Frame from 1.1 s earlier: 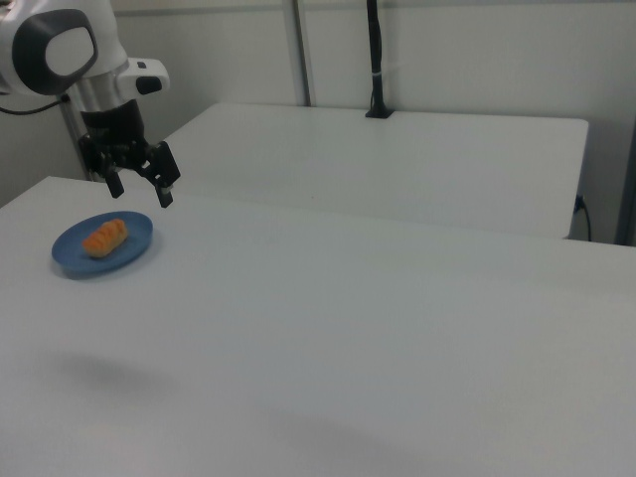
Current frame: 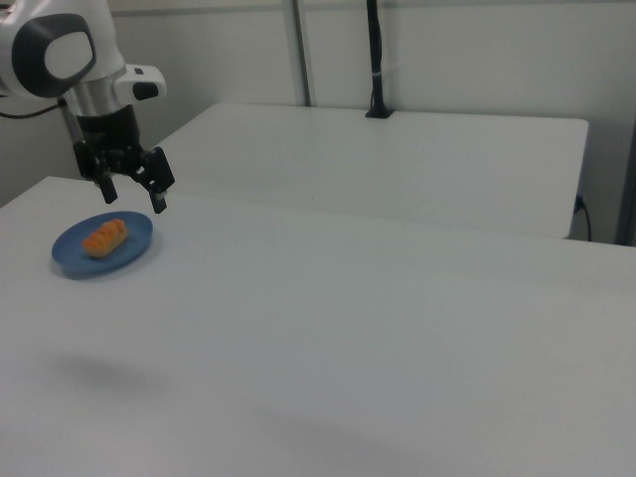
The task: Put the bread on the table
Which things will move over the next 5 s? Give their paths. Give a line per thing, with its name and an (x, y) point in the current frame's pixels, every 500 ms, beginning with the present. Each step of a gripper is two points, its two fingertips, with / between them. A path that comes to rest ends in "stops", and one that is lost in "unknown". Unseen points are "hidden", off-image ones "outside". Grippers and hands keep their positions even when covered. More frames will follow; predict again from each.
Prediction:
orange bread roll: (105, 238) (105, 238) (105, 238) (105, 238) (105, 238) (105, 238) (105, 238) (105, 238) (109, 219) (112, 199) (130, 180)
gripper: (161, 212)/(116, 203) (120, 208)/(79, 199) (104, 192)/(68, 182) (102, 198)/(72, 191) (115, 208)/(87, 198) (118, 227)/(91, 218) (115, 236)/(90, 227) (115, 241)/(88, 233) (106, 243)/(94, 240) (106, 238)/(97, 235) (122, 183)/(113, 180)

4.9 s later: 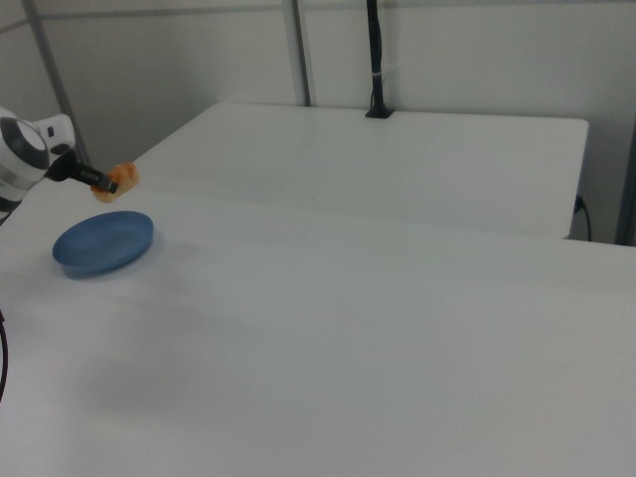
orange bread roll: (115, 183) (201, 167) (284, 158) (349, 189) (397, 219) (435, 247) (449, 271) (449, 284) stops
gripper: (115, 190)/(106, 186) (192, 160)/(182, 155) (290, 162)/(278, 159) (356, 192)/(340, 189) (418, 234)/(402, 231) (454, 257)/(437, 255) (460, 283)/(444, 282) (460, 290)/(439, 288) (470, 260)/(424, 256) (384, 206)/(339, 188) (210, 204)/(173, 182)

